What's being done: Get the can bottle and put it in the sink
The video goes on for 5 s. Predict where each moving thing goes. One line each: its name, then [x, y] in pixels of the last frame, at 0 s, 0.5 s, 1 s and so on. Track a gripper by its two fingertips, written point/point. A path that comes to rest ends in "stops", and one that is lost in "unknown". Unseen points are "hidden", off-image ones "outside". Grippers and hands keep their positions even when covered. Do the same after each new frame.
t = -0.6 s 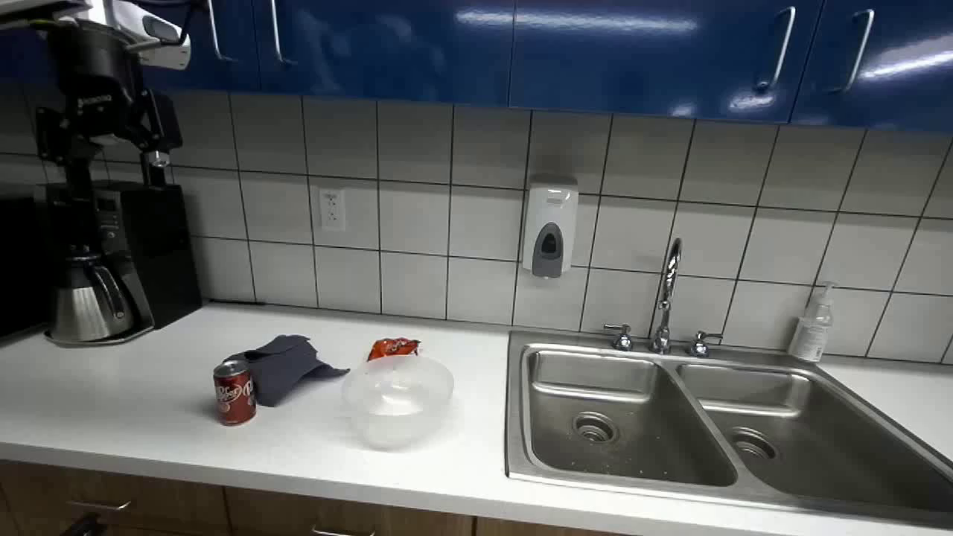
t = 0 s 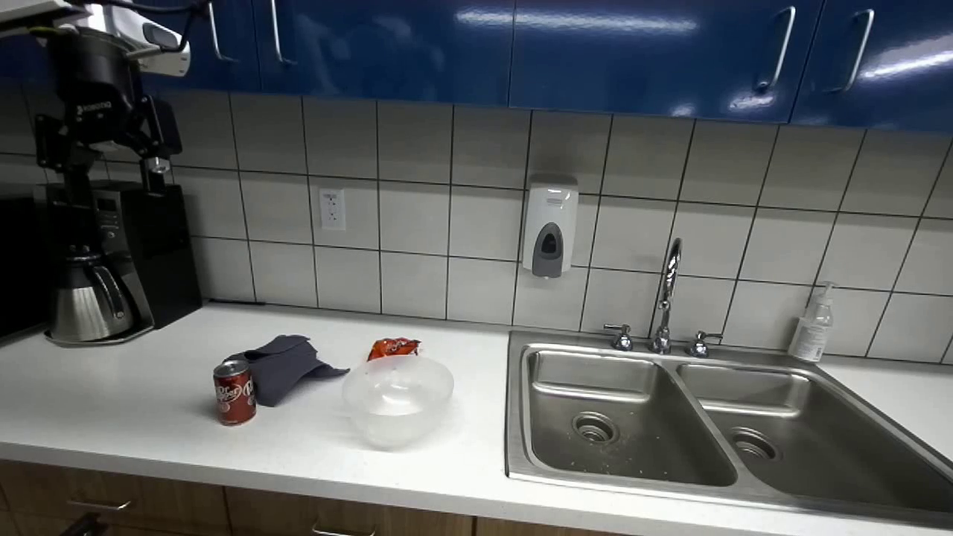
gripper: [158, 195]/[86, 206] [157, 260]/[87, 276] [181, 302]/[118, 315] [215, 325]/[158, 333] [242, 357]/[189, 361] [260, 366]/[212, 368] [249, 363]/[202, 365] [253, 369]/[206, 371] [250, 382]/[203, 384] [255, 386]/[210, 389] [249, 388]/[217, 390]

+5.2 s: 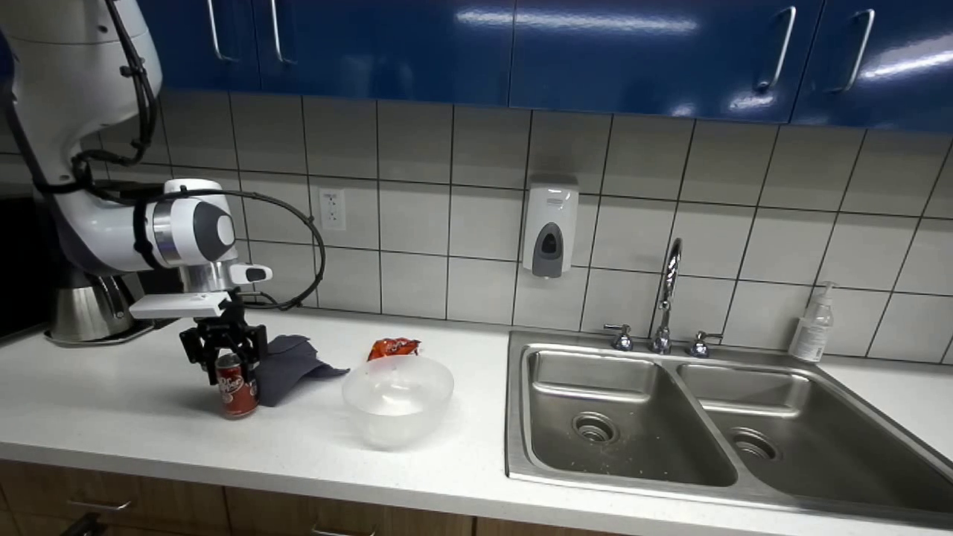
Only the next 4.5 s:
red soda can: [235, 386] [235, 348] [284, 352] [336, 358] [389, 365] [400, 373] [401, 380] [397, 384] [398, 391] [399, 395]
gripper: [250, 381]/[218, 383] [249, 344]/[216, 345] [286, 319]/[254, 321] [370, 335]/[339, 338] [400, 359]/[370, 361] [413, 368]/[386, 370] [413, 377]/[387, 378] [404, 387]/[380, 386] [412, 382]/[379, 380] [412, 364]/[377, 362]

